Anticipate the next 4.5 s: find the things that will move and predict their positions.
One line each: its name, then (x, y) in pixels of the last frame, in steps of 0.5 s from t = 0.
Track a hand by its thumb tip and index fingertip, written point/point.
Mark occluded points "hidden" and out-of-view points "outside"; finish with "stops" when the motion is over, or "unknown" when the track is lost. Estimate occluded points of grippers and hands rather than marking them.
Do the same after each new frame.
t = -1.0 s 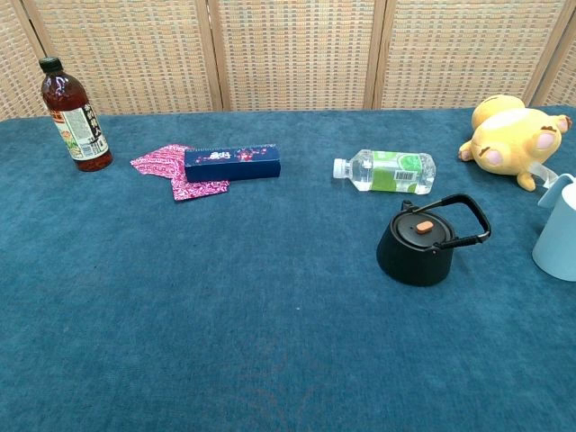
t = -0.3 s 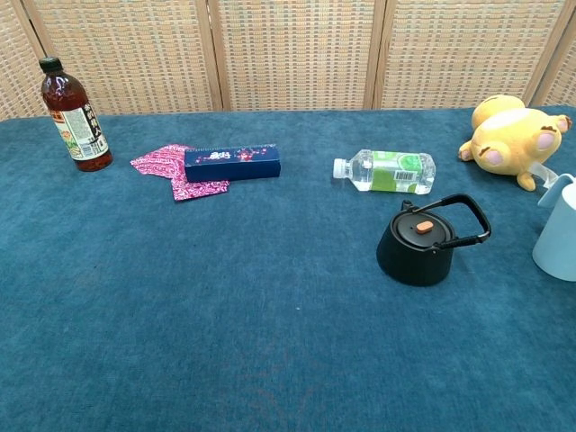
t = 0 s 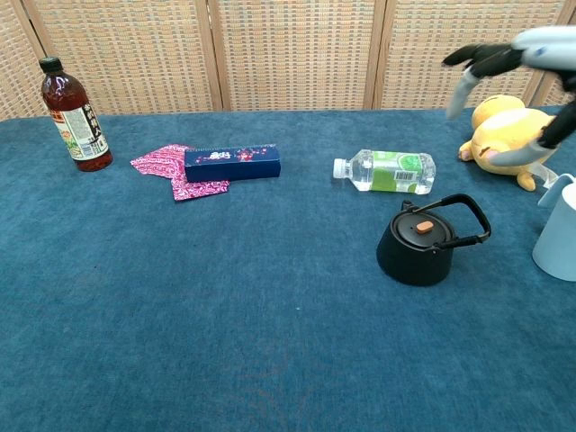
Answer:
black teapot lid with orange knob: (422, 230) (422, 230) (422, 230) (422, 230) (422, 230) (422, 230) (410, 223) (383, 224) (360, 246) (351, 255)
five-fingered robot hand: (491, 160)/(450, 117) (437, 206)/(415, 185) (438, 222)/(423, 211) (430, 228)/(416, 216) (426, 232)/(412, 219) (424, 232)/(413, 222) (411, 224)/(403, 216) (390, 220)/(373, 199) (384, 235)/(343, 180) (478, 127)/(451, 69)

